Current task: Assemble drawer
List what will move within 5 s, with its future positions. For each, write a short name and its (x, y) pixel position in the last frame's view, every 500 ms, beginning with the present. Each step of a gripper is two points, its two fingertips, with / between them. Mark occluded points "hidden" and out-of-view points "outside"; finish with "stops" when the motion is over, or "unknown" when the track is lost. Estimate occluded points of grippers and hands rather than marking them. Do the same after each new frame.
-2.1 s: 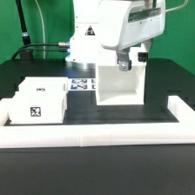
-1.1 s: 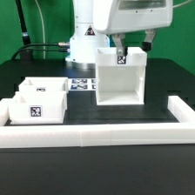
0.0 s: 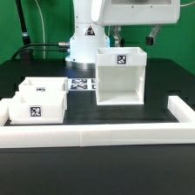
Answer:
white drawer housing box: (121, 76) (121, 76) (121, 76) (121, 76) (121, 78) (122, 80) (128, 86) (133, 92) (130, 91) (133, 89) (139, 88)
gripper: (123, 47)/(148, 45) (124, 55)/(150, 54) (129, 56)/(154, 56) (140, 56)/(143, 56) (141, 56)/(142, 56) (144, 59)/(145, 59) (152, 66)/(154, 66) (158, 68)/(160, 68) (159, 69)/(161, 69) (160, 67)/(162, 67) (157, 68)/(159, 68)

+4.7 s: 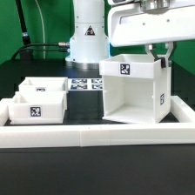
white drawer housing box: (136, 88) (141, 88) (149, 87) (156, 91) (160, 94) (161, 95) stops
gripper: (161, 67)/(163, 67) (155, 68)/(157, 68) (159, 67)/(160, 68) (163, 74)/(164, 75) (167, 78)/(168, 78) (169, 79)/(170, 80) (167, 79)/(173, 81) (162, 76)/(177, 80) (145, 58)/(166, 56) (123, 58)/(158, 53) (113, 59)/(150, 53)

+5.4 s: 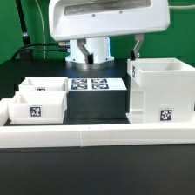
gripper: (90, 64)/(126, 61) (72, 70)/(107, 68) (67, 74)/(101, 72) (52, 86)/(84, 85) (48, 97)/(79, 97) (46, 99)/(78, 98) (48, 105)/(77, 105) (53, 107)/(75, 107) (62, 107)/(66, 107) stops

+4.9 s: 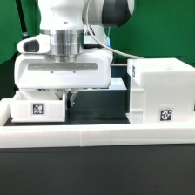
white drawer tray with knob: (39, 105) (39, 106) (39, 106) (40, 106) (40, 105) (41, 105) (46, 99) (55, 103) (64, 104) (73, 105) (85, 106)
gripper: (62, 107)/(66, 107) (51, 107)/(77, 107) (50, 107)/(79, 107) (53, 107)/(76, 107) (64, 107)/(66, 107) (64, 107)/(66, 107) (68, 102)/(70, 102) (70, 103)/(72, 103) (70, 100)/(72, 100) (76, 102)/(76, 101) (76, 103)/(77, 103)

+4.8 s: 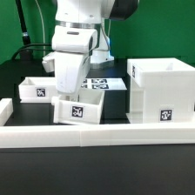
white drawer tray with knob: (79, 106) (90, 107) (89, 107) (83, 107) (78, 108) (91, 110) (96, 110) (100, 112) (104, 113) (108, 113) (112, 112)
gripper: (73, 102)/(74, 102) (81, 103)/(82, 102) (81, 103)/(81, 102) (75, 103)/(76, 102) (71, 103)/(71, 103) (82, 105)/(82, 104) (87, 107)/(87, 107) (90, 109)/(90, 108) (92, 110)/(92, 109) (98, 109)/(98, 108) (100, 109)/(100, 109)

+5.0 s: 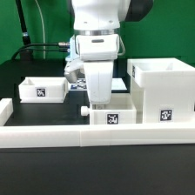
white drawer tray with knob: (112, 112) (118, 112) (125, 112) (127, 113) (127, 114) (126, 114) (126, 114) (126, 114) (128, 114) (144, 113) (152, 113)
gripper: (100, 109)/(100, 109) (102, 110)/(102, 109) (109, 110)/(109, 109) (112, 110)/(112, 109) (113, 113)/(111, 104) (107, 98)/(105, 87) (86, 93)/(87, 83) (79, 107)/(79, 95) (88, 116)/(90, 102) (109, 115)/(110, 101) (115, 115)/(116, 101)

